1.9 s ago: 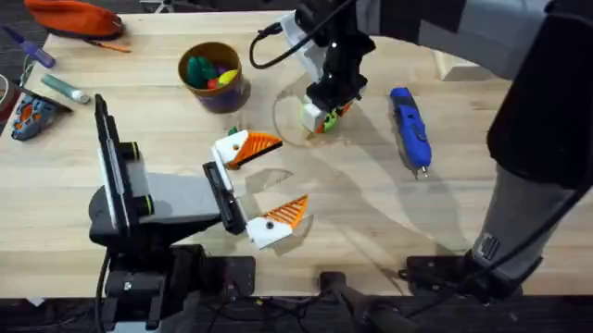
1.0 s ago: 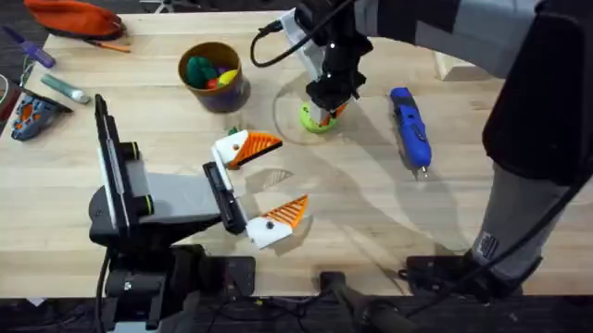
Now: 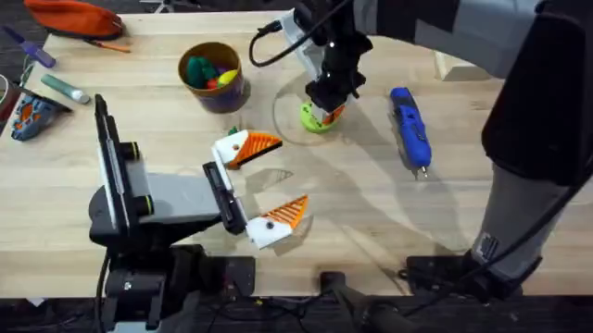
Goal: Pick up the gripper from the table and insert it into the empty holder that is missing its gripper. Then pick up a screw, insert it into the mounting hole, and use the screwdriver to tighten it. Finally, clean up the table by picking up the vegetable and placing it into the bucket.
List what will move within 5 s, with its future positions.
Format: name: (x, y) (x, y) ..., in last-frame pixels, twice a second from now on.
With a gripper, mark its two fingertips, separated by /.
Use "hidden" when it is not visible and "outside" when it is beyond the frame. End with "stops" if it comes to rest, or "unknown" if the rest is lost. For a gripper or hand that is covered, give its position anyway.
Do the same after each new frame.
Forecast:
right gripper: (324, 124)/(328, 121) (315, 107)/(319, 104) (306, 90)/(309, 87) (296, 73)/(300, 70) (268, 96)/(271, 92) (240, 118)/(243, 115) (238, 128)/(241, 124) (237, 137)/(239, 133) (235, 144)/(237, 141) stops

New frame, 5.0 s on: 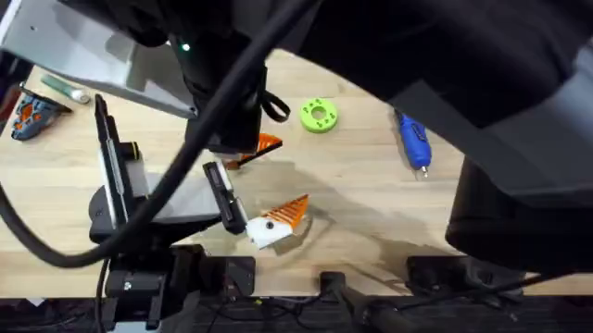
right gripper: (236, 148)/(238, 144) (236, 149)/(238, 145) (236, 149)/(237, 146) (235, 150)/(237, 146) (235, 150)/(237, 146) (234, 157)/(238, 139) (235, 173)/(242, 121) (228, 154)/(242, 95) (238, 122)/(262, 72) (271, 112)/(300, 67) (329, 123)/(371, 87)

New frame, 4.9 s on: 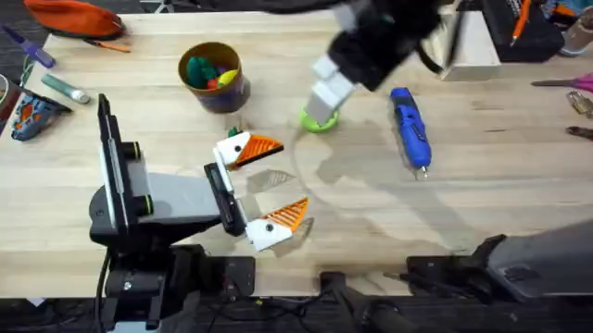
small black screw: (238, 148) (238, 148) (238, 148) (240, 153) (243, 161) (246, 170) (248, 175) stops
left gripper: (284, 146)/(309, 198) (284, 146)/(309, 198) (284, 146)/(309, 198) (287, 152)/(305, 192) (290, 158)/(301, 184) (293, 165)/(298, 176) (295, 168)/(296, 171) stops
right gripper: (319, 126)/(358, 88) (370, 113)/(423, 86) (378, 113)/(433, 90) (375, 117)/(432, 96) (379, 113)/(437, 95) (385, 108)/(443, 93) (388, 107)/(445, 94) (389, 111)/(442, 101) (390, 116)/(439, 107) (386, 123)/(433, 113) (381, 128)/(427, 118)

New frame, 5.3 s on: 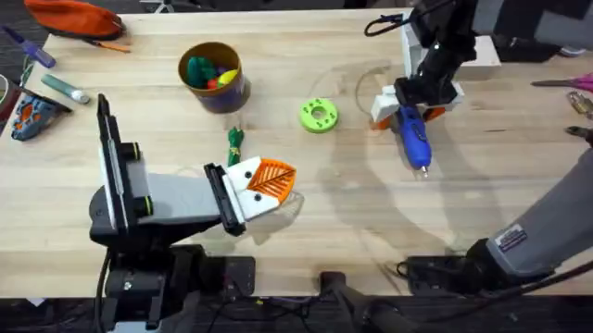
blue electric screwdriver: (410, 130) (410, 130) (410, 130) (407, 131) (408, 131) (426, 70) (422, 21) (401, 2) (367, 12) (332, 28) (298, 42)
right gripper: (379, 130)/(424, 120) (381, 129)/(422, 121) (388, 128)/(418, 120) (392, 129)/(421, 123) (392, 129)/(421, 123) (409, 54)/(444, 54) (406, 2)/(445, 2) (385, 0)/(429, 0) (348, 0)/(390, 0) (308, 6)/(344, 13) (268, 21)/(296, 44)

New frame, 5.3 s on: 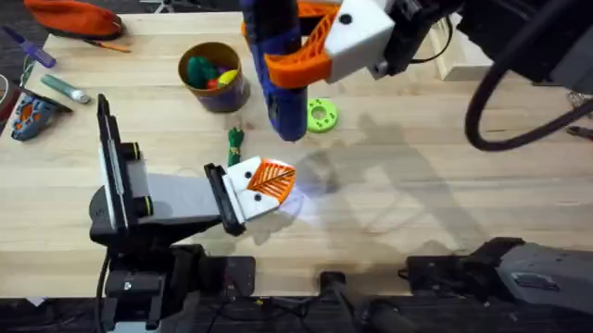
blue electric screwdriver: (278, 51) (257, 60) (236, 69) (212, 85) (200, 96) (200, 101) (201, 105) (201, 108) (200, 109) (199, 111) (197, 113)
right gripper: (244, 30)/(267, 63) (225, 52)/(251, 88) (207, 75)/(236, 112) (194, 100)/(216, 137) (191, 110)/(205, 144) (190, 110)/(203, 144) (189, 111)/(203, 144) (189, 111)/(203, 145) (189, 113)/(202, 146) stops

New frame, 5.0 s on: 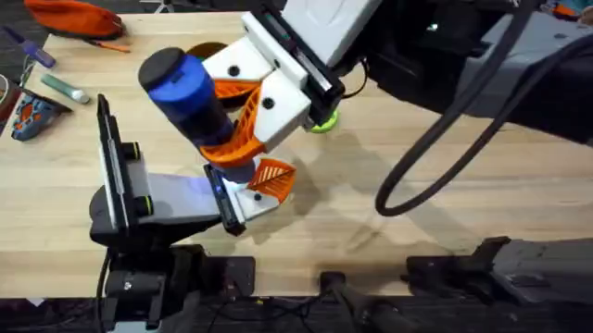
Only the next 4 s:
blue electric screwdriver: (197, 113) (194, 105) (191, 98) (195, 98) (201, 101) (206, 104) (205, 107) stops
right gripper: (187, 116)/(200, 149) (183, 110)/(198, 144) (179, 105)/(196, 139) (178, 106)/(200, 140) (179, 109)/(206, 142) (180, 112)/(211, 144) (183, 114)/(210, 147) stops

